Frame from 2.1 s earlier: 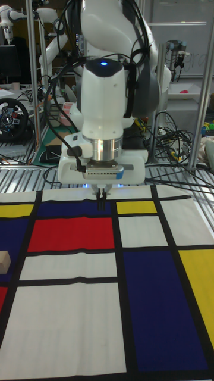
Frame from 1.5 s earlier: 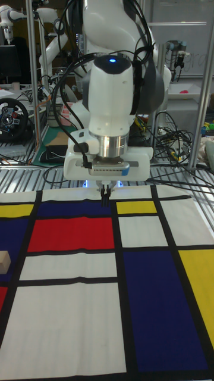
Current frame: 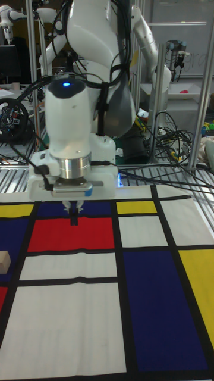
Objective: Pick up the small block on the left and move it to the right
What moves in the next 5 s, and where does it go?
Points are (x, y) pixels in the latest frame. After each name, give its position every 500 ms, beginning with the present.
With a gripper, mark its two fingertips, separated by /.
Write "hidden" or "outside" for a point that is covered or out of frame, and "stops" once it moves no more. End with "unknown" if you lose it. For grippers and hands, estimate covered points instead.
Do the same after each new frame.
robot gripper: (72, 226)/(77, 225) (56, 225)/(60, 225) (39, 225)/(44, 225) (37, 227)/(41, 227) (34, 230)/(38, 229) (28, 231)/(35, 231) (22, 233)/(33, 232) (17, 235)/(30, 234) (11, 236)/(28, 236) (5, 238)/(25, 237) (0, 240)/(24, 239)

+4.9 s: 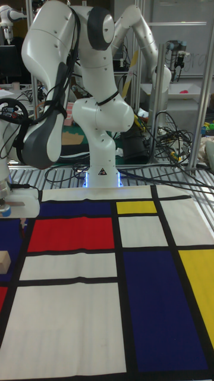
robot gripper: (0, 239)/(23, 238) (0, 241)/(24, 239) (0, 242)/(24, 241) (0, 246)/(20, 245) (0, 252)/(14, 251) (0, 256)/(14, 255) (0, 260)/(14, 259) (0, 264)/(14, 262) (0, 265)/(14, 263) stops

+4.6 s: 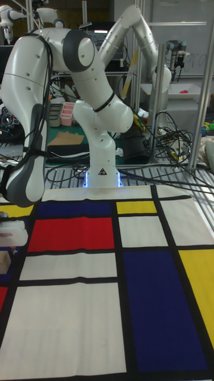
small wooden block: (1, 262) (1, 262) (1, 262) (1, 262) (1, 262) (0, 262) (0, 262) (2, 261) (8, 257) (14, 253) (24, 250)
robot gripper: (0, 266)/(14, 264) (0, 266)/(14, 264) (0, 266)/(14, 264) (0, 266)/(14, 264) (0, 265)/(12, 264) (0, 265)/(9, 264) (0, 265)/(7, 264) (1, 264)/(10, 263) (4, 260)/(17, 259) (6, 256)/(23, 255) (15, 253)/(34, 252)

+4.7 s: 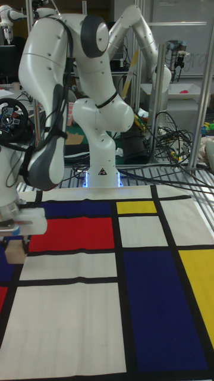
small wooden block: (16, 252) (29, 249) (37, 247) (37, 247) (37, 247) (37, 247) (50, 246) (66, 244) (85, 241) (101, 239) (106, 239)
robot gripper: (7, 254)/(26, 253) (20, 252)/(39, 251) (28, 250)/(47, 250) (27, 250)/(47, 250) (28, 250)/(47, 249) (28, 250)/(48, 248) (41, 249)/(60, 247) (58, 246)/(76, 245) (76, 243)/(94, 243) (92, 241)/(109, 241) (98, 241)/(115, 241)

